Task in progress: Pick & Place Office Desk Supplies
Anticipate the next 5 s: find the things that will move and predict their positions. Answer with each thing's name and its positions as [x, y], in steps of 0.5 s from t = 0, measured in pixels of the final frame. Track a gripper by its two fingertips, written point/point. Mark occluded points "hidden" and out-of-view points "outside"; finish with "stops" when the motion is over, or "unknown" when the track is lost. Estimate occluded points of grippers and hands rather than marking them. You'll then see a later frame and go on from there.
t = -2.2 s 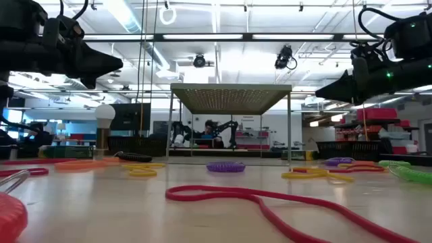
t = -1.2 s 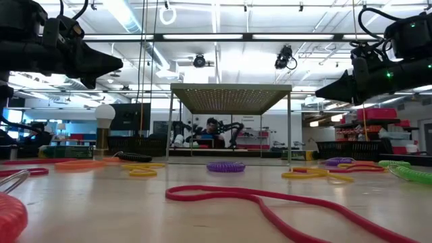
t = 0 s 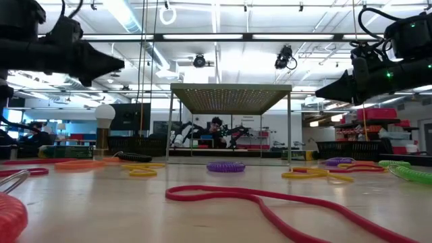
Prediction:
black slotted plastic basket: [138, 145] [138, 145] [138, 145] [138, 145] [138, 145] [138, 145] [138, 145] [138, 144] [163, 84] [208, 79] [224, 90]
robot's left gripper: [125, 65]/[125, 63] [113, 34]/[113, 30] [103, 31]/[103, 27] [121, 48]/[121, 48] [142, 92]/[142, 92] [151, 122]/[154, 122] [144, 138]/[152, 139] [142, 140]/[143, 140] [165, 79]/[165, 79] [203, 83]/[203, 83] [213, 92]/[213, 92]
robot's right gripper: [315, 94]/[316, 95] [315, 94]/[316, 95] [315, 94]/[315, 94] [317, 61]/[318, 62] [325, 47]/[325, 47] [316, 57]/[316, 57] [299, 68]/[300, 69] stops

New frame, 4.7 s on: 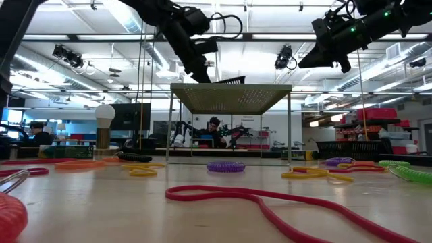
black slotted plastic basket: [221, 88] [225, 91] [228, 93] [231, 94] stops
robot's left gripper: [212, 89]/[212, 90] [213, 92]/[213, 92] [214, 90]/[215, 91] [219, 87]/[220, 88] [224, 85]/[224, 85] [225, 84]/[225, 84] [221, 74]/[222, 75] [203, 56]/[204, 56] [170, 73]/[170, 73] [166, 76]/[166, 76] [166, 91]/[166, 90]
robot's right gripper: [299, 66]/[299, 66] [299, 66]/[299, 66] [299, 66]/[299, 66] [299, 66]/[299, 66] [299, 66]/[299, 66] [299, 66]/[299, 66] [297, 62]/[298, 63] [298, 69]/[298, 69] [342, 76]/[342, 77] [351, 64]/[353, 66] [340, 77]/[340, 78]

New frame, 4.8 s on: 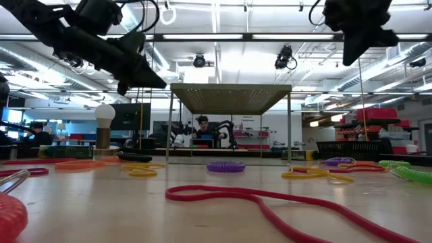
black slotted plastic basket: [350, 151] [350, 151] [345, 136] [336, 112] [328, 87] [297, 71] [266, 70] [255, 74] stops
robot's left gripper: [166, 86]/[166, 86] [165, 94]/[166, 94] [165, 94]/[165, 94] [164, 95]/[164, 94] [160, 98]/[160, 98] [158, 100]/[158, 100] [158, 100]/[159, 100] stops
robot's right gripper: [345, 67]/[346, 67] [338, 111]/[339, 111] [337, 138]/[345, 137] [337, 145]/[340, 145] [328, 90]/[329, 90] [283, 41]/[284, 42] [249, 61]/[251, 61] [237, 53]/[248, 57] [260, 50]/[270, 53] [261, 66]/[271, 68] [261, 78]/[272, 82]

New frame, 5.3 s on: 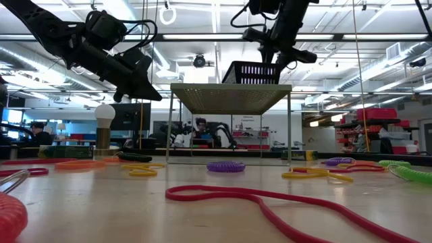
robot's left gripper: [161, 99]/[161, 99] [162, 98]/[162, 98] [162, 98]/[162, 98] [162, 98]/[162, 98] [162, 98]/[162, 98] [161, 101]/[161, 101] [166, 70]/[166, 70] [141, 57]/[141, 56] [139, 65]/[139, 65] [138, 64]/[138, 63] [132, 45]/[132, 44]
robot's right gripper: [264, 80]/[270, 82] [269, 80]/[271, 81] [275, 80]/[277, 81] [275, 80]/[277, 81] [271, 79]/[280, 82] [277, 50]/[287, 55] [338, 35]/[337, 36] outside outside outside [351, 42]/[351, 44]

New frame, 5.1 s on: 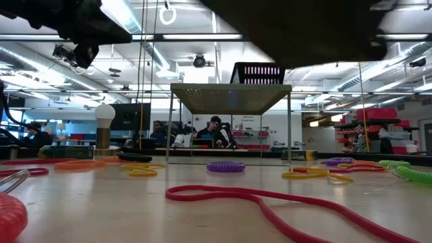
black slotted plastic basket: [300, 17] [151, 89] [117, 120] [111, 142] [110, 146] [110, 146] [102, 146] [99, 132] [122, 95] [121, 109] [114, 135]
robot's left gripper: [132, 39]/[132, 38] [119, 41]/[119, 41] [117, 44]/[117, 43] [111, 51]/[111, 50] [112, 76]/[113, 75] [122, 117]/[131, 110] [109, 133]/[112, 129] [110, 92]/[111, 92] [121, 50]/[121, 49] [124, 97]/[125, 97] [109, 115]/[114, 110]
robot's right gripper: [301, 50]/[302, 51] [178, 107]/[179, 108] [171, 116]/[180, 122] [209, 47]/[213, 53] [319, 52]/[320, 53] [340, 45]/[339, 46] [323, 35]/[323, 35] [317, 34]/[317, 34] stops

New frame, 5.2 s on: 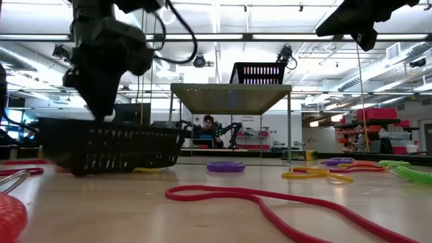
black slotted plastic basket: [111, 146] [108, 141] [120, 86] [148, 23] [173, 37] [184, 52] [189, 61] [194, 70] [197, 72] stops
robot's left gripper: [99, 121]/[108, 116] [92, 137]/[97, 136] [93, 80]/[94, 79] [142, 20]/[143, 19] [156, 48]/[157, 47] [168, 58]/[169, 57] [171, 71]/[172, 70] [176, 76]/[178, 75] [178, 77]/[183, 74] [181, 76]/[187, 71] [181, 71]/[188, 63]
robot's right gripper: [317, 34]/[317, 34] [317, 34]/[317, 34] [317, 34]/[317, 34] [317, 34]/[317, 34] [317, 34]/[317, 34] [314, 37]/[314, 37] [314, 38]/[314, 39] [313, 37]/[313, 38] [313, 36]/[313, 37] [307, 33]/[307, 33] [306, 34]/[306, 35]

